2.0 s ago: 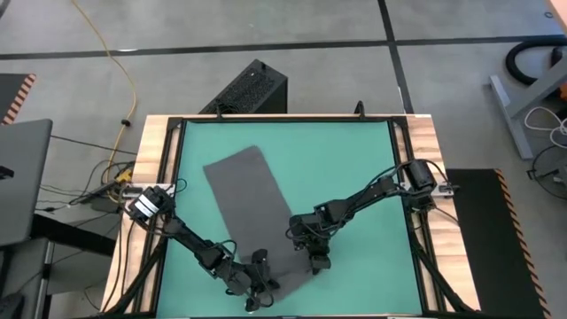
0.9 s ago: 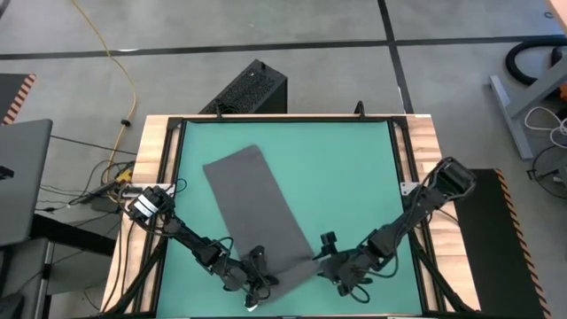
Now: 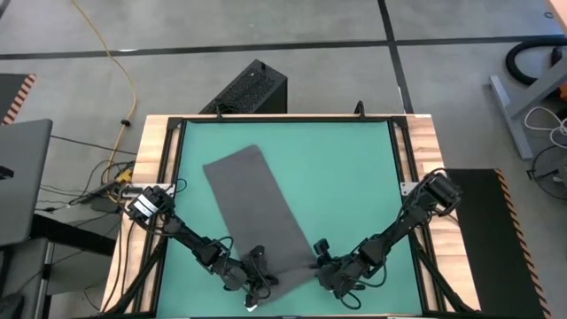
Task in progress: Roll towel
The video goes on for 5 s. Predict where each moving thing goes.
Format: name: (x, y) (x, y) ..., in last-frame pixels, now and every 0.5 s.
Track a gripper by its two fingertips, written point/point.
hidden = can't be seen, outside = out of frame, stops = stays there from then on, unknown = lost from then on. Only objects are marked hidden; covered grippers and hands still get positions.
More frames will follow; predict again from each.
robot's left gripper: (275, 282)/(275, 282) (272, 293)/(272, 293) (282, 275)/(282, 275) (290, 288)/(290, 288) (288, 283)/(288, 283) (285, 283)/(285, 283) (282, 284)/(282, 284) (282, 285)/(282, 285) (283, 286)/(283, 286) (285, 280)/(285, 280) (288, 276)/(288, 276)
robot's right gripper: (312, 273)/(309, 265) (318, 283)/(317, 281) (313, 268)/(313, 267) (315, 265)/(316, 264) (314, 265)/(315, 262) (319, 264)/(321, 257) (320, 265)/(314, 251) (319, 277)/(312, 264) (314, 266)/(309, 258) (318, 277)/(317, 274) (315, 257)/(315, 256)

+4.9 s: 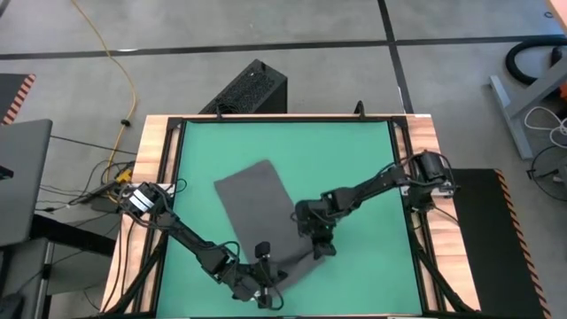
robot's left gripper: (288, 276)/(288, 276) (293, 266)/(293, 266) (292, 268)/(292, 268) (290, 267)/(290, 267) (288, 269)/(288, 269) (288, 271)/(288, 271) (288, 274)/(288, 274) (280, 269)/(280, 269) (282, 269)/(282, 269) (292, 265)/(292, 265) (293, 264)/(293, 264)
robot's right gripper: (315, 261)/(315, 260) (317, 257)/(318, 256) (311, 256)/(312, 253) (315, 248)/(315, 239) (315, 249)/(312, 234) (313, 265)/(308, 252) (310, 263)/(305, 253) (314, 268)/(314, 267) (315, 259)/(314, 258) (314, 252)/(314, 251) (314, 252)/(314, 246)

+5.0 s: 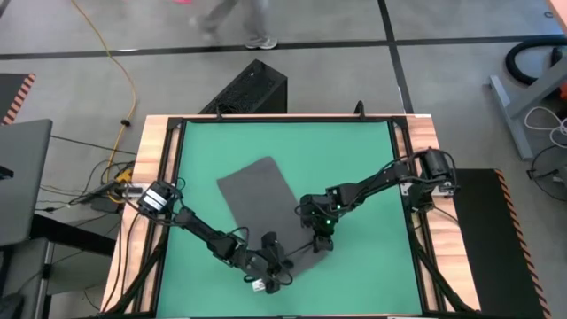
grey towel: (268, 222) (268, 221) (268, 222) (268, 225) (271, 227) (276, 229) (282, 230) (285, 227) stops
robot's left gripper: (293, 264)/(293, 264) (289, 265)/(289, 265) (288, 267)/(288, 267) (288, 268)/(288, 268) (287, 273)/(287, 273) (282, 268)/(282, 268) (286, 263)/(286, 263) (295, 277)/(295, 277) (295, 266)/(295, 275) (294, 262)/(294, 272) (290, 267)/(290, 267)
robot's right gripper: (314, 252)/(314, 246) (322, 250)/(318, 239) (321, 259)/(316, 248) (319, 263)/(315, 251) (319, 264)/(318, 262) (324, 270)/(323, 269) (325, 273)/(326, 271) (322, 268)/(322, 267) (320, 266)/(320, 264) (320, 265)/(320, 264) (329, 263)/(330, 258)

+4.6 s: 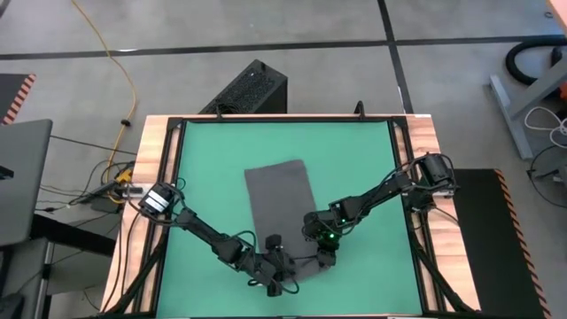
grey towel: (284, 224) (285, 224) (286, 224) (286, 224) (286, 225) (285, 227) (286, 225) (284, 219) (282, 214) (281, 210) (281, 206)
robot's left gripper: (293, 263)/(294, 271) (289, 267)/(289, 267) (286, 268)/(286, 268) (286, 268)/(286, 268) (285, 267)/(285, 272) (287, 260)/(287, 267) (290, 267)/(289, 273) (289, 260)/(288, 269) (287, 252)/(287, 263) (291, 244)/(292, 256) (286, 243)/(287, 256)
robot's right gripper: (320, 265)/(320, 264) (335, 260)/(335, 254) (331, 273)/(327, 262) (326, 276)/(322, 261) (324, 272)/(320, 257) (323, 269)/(322, 268) (324, 265)/(324, 263) (320, 258)/(320, 257) (316, 253)/(316, 251) (317, 251)/(317, 249) (313, 249)/(314, 247)

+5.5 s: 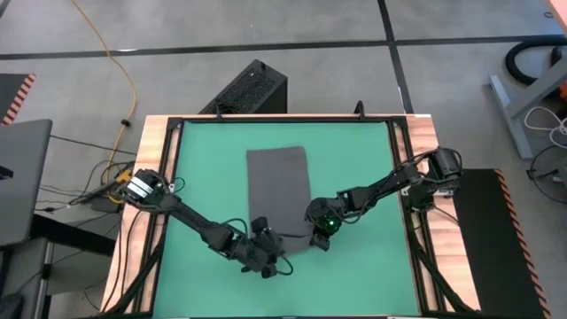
robot's left gripper: (283, 240)/(286, 251) (283, 241)/(284, 248) (284, 248)/(284, 248) (285, 247)/(285, 247) (285, 246)/(285, 247) (284, 246)/(285, 251) (270, 234)/(271, 241) (274, 233)/(275, 242) (281, 232)/(282, 239) (279, 225)/(280, 229) (278, 224)/(278, 224)
robot's right gripper: (309, 244)/(310, 242) (310, 244)/(310, 242) (325, 241)/(327, 234) (327, 255)/(324, 242) (316, 250)/(314, 238) (309, 242)/(309, 240) (310, 251)/(309, 249) (310, 244)/(310, 242) (310, 235)/(310, 234) (310, 235)/(311, 233) (319, 227)/(321, 221)

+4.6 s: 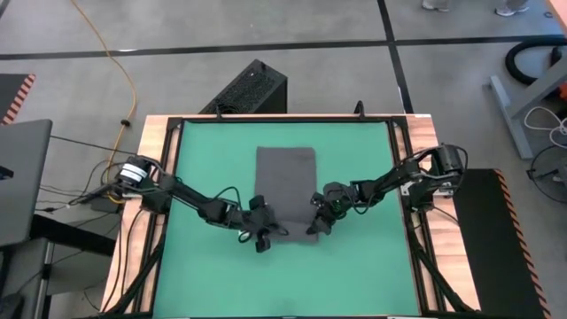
grey towel: (286, 195) (286, 194) (286, 194) (284, 194) (283, 196) (285, 206) (285, 209) (285, 207) stops
robot's left gripper: (279, 225)/(279, 226) (277, 224)/(277, 224) (277, 223)/(277, 223) (277, 225)/(277, 225) (277, 225)/(277, 225) (275, 228)/(275, 228) (274, 230)/(274, 233) (277, 225)/(277, 230) (277, 224)/(277, 227) (276, 223)/(276, 223) (275, 212)/(275, 212)
robot's right gripper: (310, 235)/(311, 232) (320, 225)/(321, 218) (318, 241)/(316, 228) (311, 242)/(308, 228) (307, 234)/(307, 232) (310, 249)/(310, 247) (312, 248)/(312, 247) (311, 236)/(312, 235) (311, 229)/(312, 228) (310, 231)/(312, 228) (309, 226)/(311, 223)

